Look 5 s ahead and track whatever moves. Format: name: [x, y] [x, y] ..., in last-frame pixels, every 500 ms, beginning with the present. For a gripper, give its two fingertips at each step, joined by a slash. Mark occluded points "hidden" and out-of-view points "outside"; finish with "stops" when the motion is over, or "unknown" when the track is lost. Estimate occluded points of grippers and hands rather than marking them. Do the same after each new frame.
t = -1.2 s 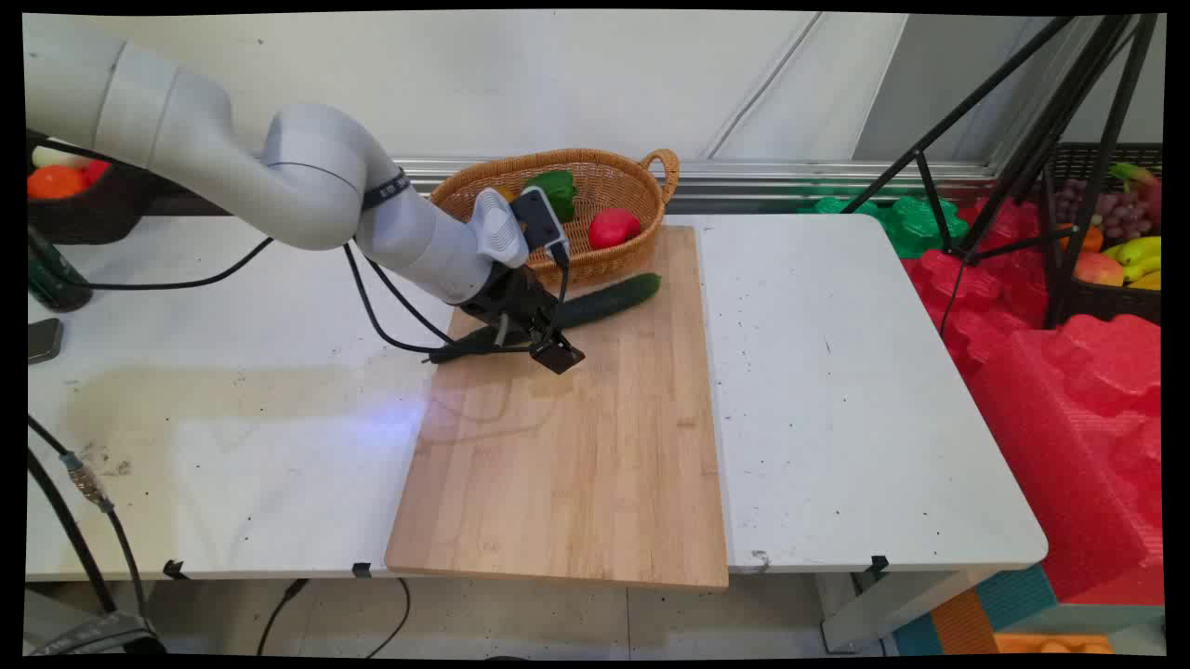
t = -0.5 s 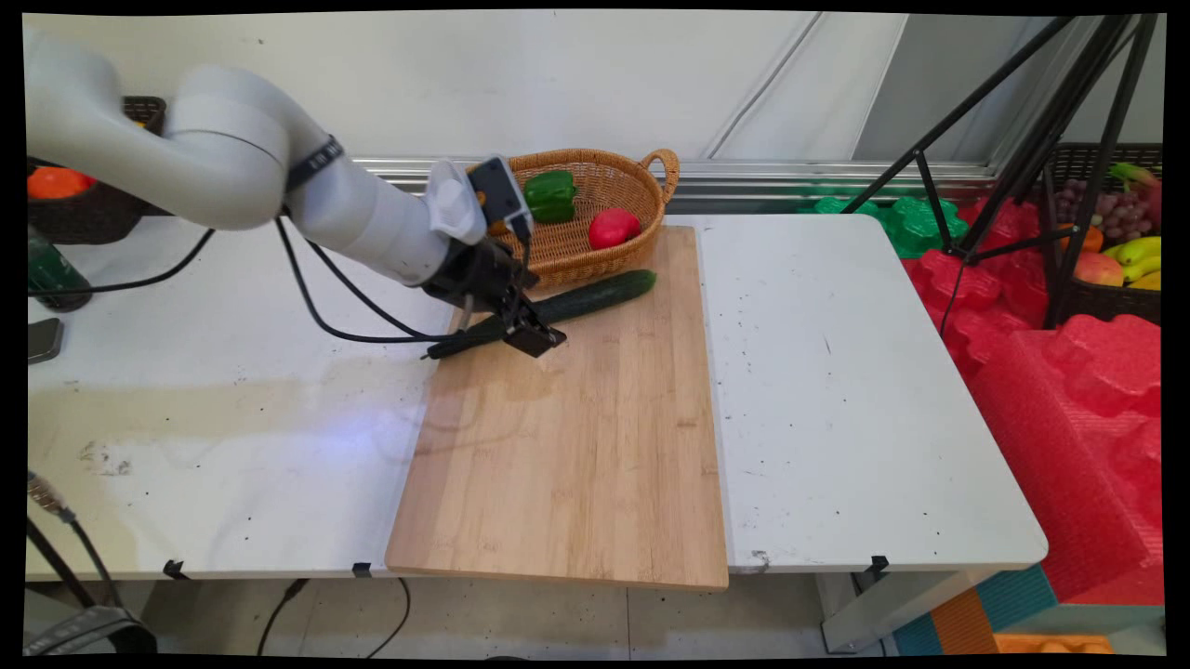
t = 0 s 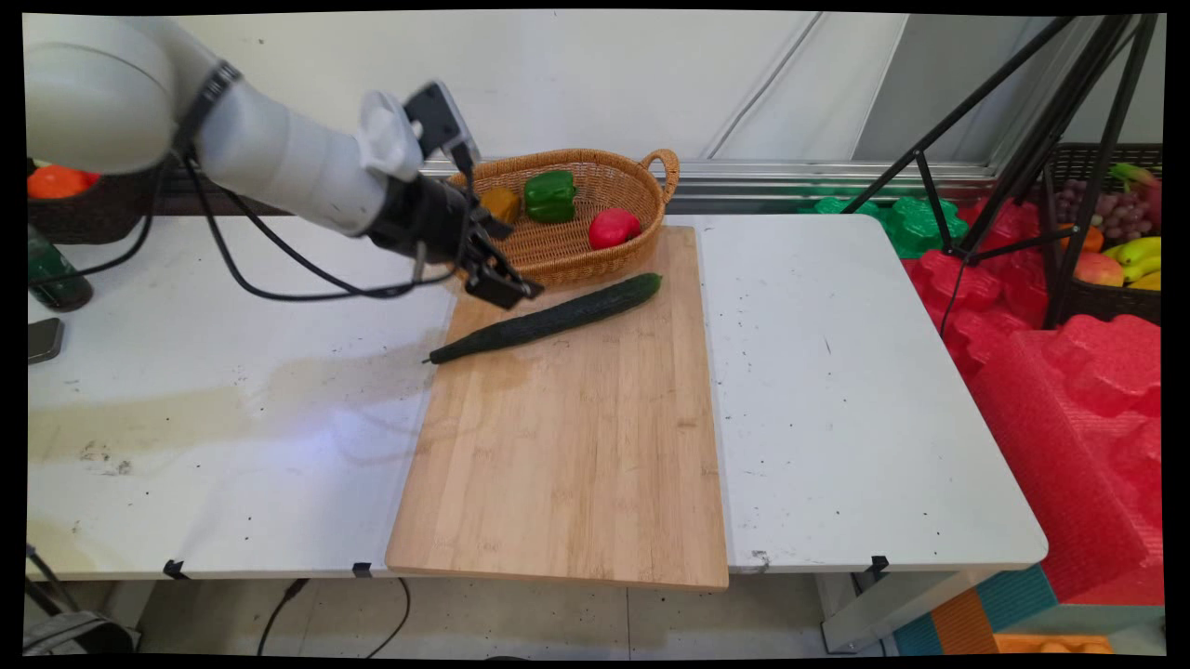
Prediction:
yellow-brown potato: [496, 212] [496, 212] [496, 212] [496, 212] [496, 212] [496, 212] [497, 211] [502, 199] [509, 182] [527, 183] [555, 229]
black robot gripper: [524, 301]/[509, 232] [495, 219]/[504, 201] [479, 188]/[490, 176] [474, 175]/[482, 164] [491, 189]/[495, 175] [508, 215]/[507, 194] [513, 226]/[504, 194] [512, 218]/[505, 187] [517, 203]/[509, 173] [527, 211]/[520, 173] [548, 263]/[540, 216]

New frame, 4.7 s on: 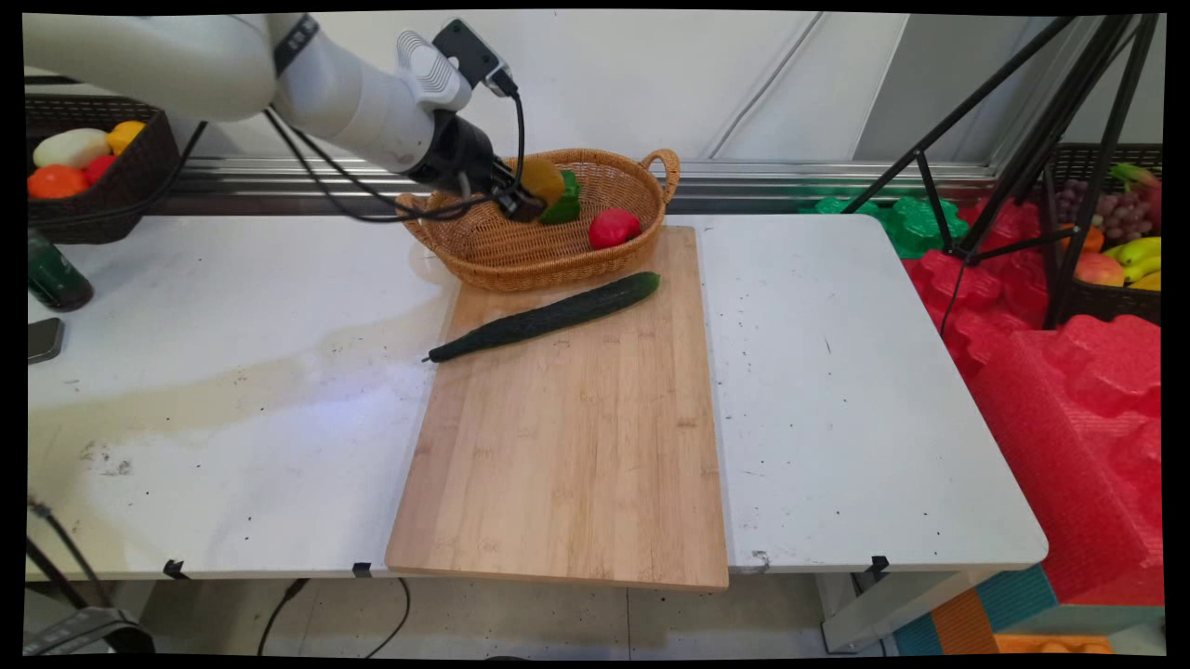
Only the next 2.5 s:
yellow-brown potato: [535, 184] [570, 268] [584, 351] [589, 392] [594, 432] [597, 459]
black robot gripper: [532, 216]/[524, 173] [560, 305]/[553, 254] [571, 387]/[567, 334] [576, 430]/[571, 376] [581, 473]/[574, 417] [584, 502]/[576, 444]

